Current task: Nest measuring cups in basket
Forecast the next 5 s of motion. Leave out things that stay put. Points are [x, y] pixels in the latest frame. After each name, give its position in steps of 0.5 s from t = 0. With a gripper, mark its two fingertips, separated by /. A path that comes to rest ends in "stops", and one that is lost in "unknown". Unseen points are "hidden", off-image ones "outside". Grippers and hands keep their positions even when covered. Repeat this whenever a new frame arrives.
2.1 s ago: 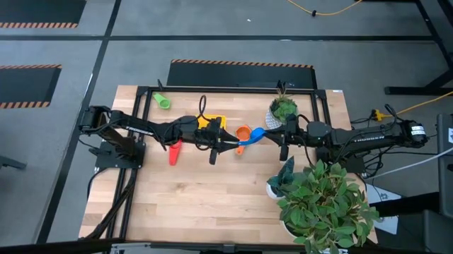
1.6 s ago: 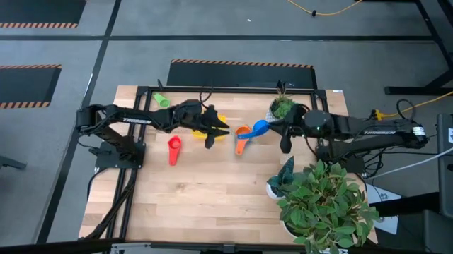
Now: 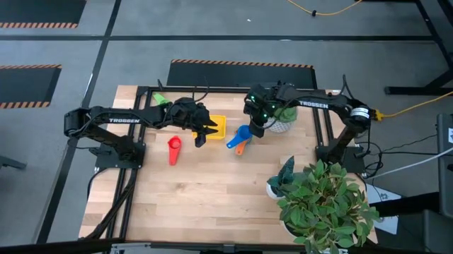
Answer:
robot's left gripper: [218, 126]/[218, 131] [218, 128]/[218, 133] [219, 130]/[219, 135] [225, 132]/[226, 138] [227, 110]/[229, 116] [234, 112]/[235, 117] [229, 121]/[229, 126] [232, 129]/[231, 134] [233, 137]/[232, 142] [232, 141]/[232, 147] [223, 136]/[223, 142]
robot's right gripper: [250, 128]/[250, 128] [250, 129]/[250, 127] [249, 129]/[250, 126] [248, 136]/[248, 133] [247, 153]/[247, 150] [256, 168]/[256, 165] [246, 164]/[246, 160] [240, 155]/[240, 152] stops

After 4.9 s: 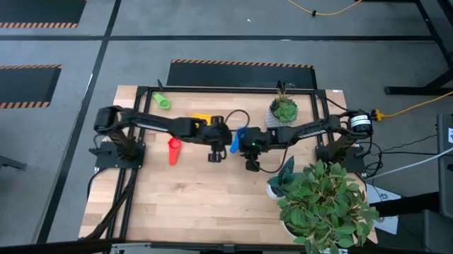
red measuring cup: [174, 149] [174, 149] [174, 149] [174, 149] [174, 149] [174, 150] [173, 151] [180, 158] [200, 168] [226, 160] [243, 141]
robot's left gripper: [228, 138]/[227, 143] [194, 125]/[195, 131] [172, 126]/[173, 131] [174, 127]/[177, 132] [172, 132]/[175, 136] [172, 138]/[174, 142] [172, 139]/[174, 142] [175, 147]/[176, 147] [205, 159]/[205, 160] [228, 148]/[228, 148] [246, 130]/[246, 130]
robot's right gripper: [241, 155]/[241, 152] [247, 158]/[246, 155] [256, 153]/[255, 149] [255, 153]/[255, 149] [255, 153]/[255, 149] [255, 153]/[255, 149] [255, 153]/[255, 149] [261, 153]/[261, 150] [270, 147]/[270, 143] stops

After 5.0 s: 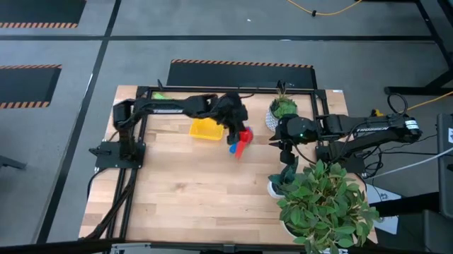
robot's left gripper: [246, 130]/[246, 130] [245, 123]/[245, 123] [243, 125]/[243, 125] [243, 124]/[244, 126] [243, 124]/[244, 126] [243, 122]/[244, 127] [230, 100]/[231, 105] [199, 82]/[201, 86] [178, 95]/[181, 98] [170, 102]/[174, 104] [167, 103]/[171, 106]

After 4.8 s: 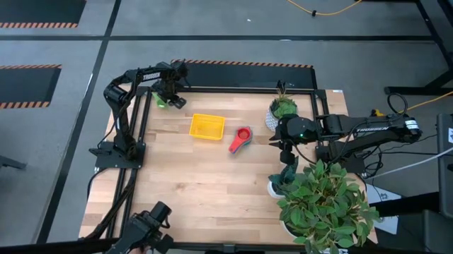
green measuring cup: [160, 100] [160, 102] [159, 102] [159, 102] [167, 99] [185, 121] [180, 128] [175, 135] [174, 139] stops
robot's left gripper: [167, 103]/[171, 106] [166, 104]/[170, 107] [164, 104]/[168, 106] [166, 105]/[166, 105] [173, 102]/[173, 102] [189, 111]/[189, 111] [188, 133]/[188, 133] [175, 133]/[177, 136] [162, 131]/[168, 134] [164, 137]/[169, 140] [165, 142]/[171, 144]

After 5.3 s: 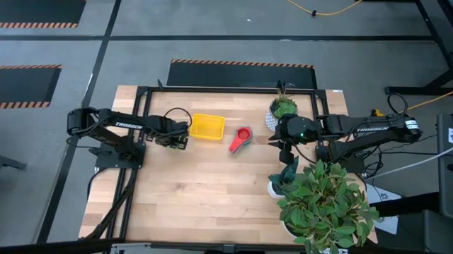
green measuring cup: [176, 142] [176, 142] [173, 158] [199, 174] [223, 161] [235, 146] [239, 140] [240, 139] [244, 139] stops
robot's left gripper: [168, 143]/[174, 145] [167, 143]/[168, 144] [158, 153]/[159, 153] [188, 169]/[189, 170] [226, 149]/[226, 150] [239, 131]/[239, 131] [244, 127]/[244, 128] [244, 125]/[244, 126] [244, 124]/[243, 126] [244, 124]/[243, 126] [239, 126]/[238, 128]
robot's right gripper: [269, 144]/[269, 140] [269, 144]/[269, 140] [269, 144]/[269, 140] [269, 144]/[269, 140] [269, 144]/[269, 140] [269, 143]/[269, 140] [261, 144]/[262, 141] [254, 138]/[255, 135] [253, 133]/[254, 130] [253, 134]/[254, 131] [258, 136]/[259, 133]

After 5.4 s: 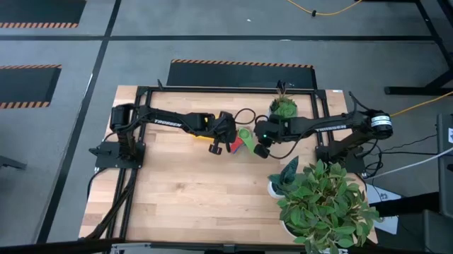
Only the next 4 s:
robot's left gripper: [230, 134]/[230, 135] [230, 140]/[230, 140] [232, 147]/[232, 147] [233, 146]/[232, 146] [232, 146]/[232, 146] [235, 152]/[235, 152] [233, 151]/[233, 151] [212, 143]/[212, 144] [200, 135]/[201, 140]
robot's right gripper: [259, 138]/[260, 135] [255, 145]/[257, 143] [243, 152]/[244, 149] [243, 152]/[244, 149] [243, 152]/[244, 149] [242, 153]/[243, 151] [247, 153]/[248, 150] [255, 150]/[255, 147] [256, 149]/[256, 146]

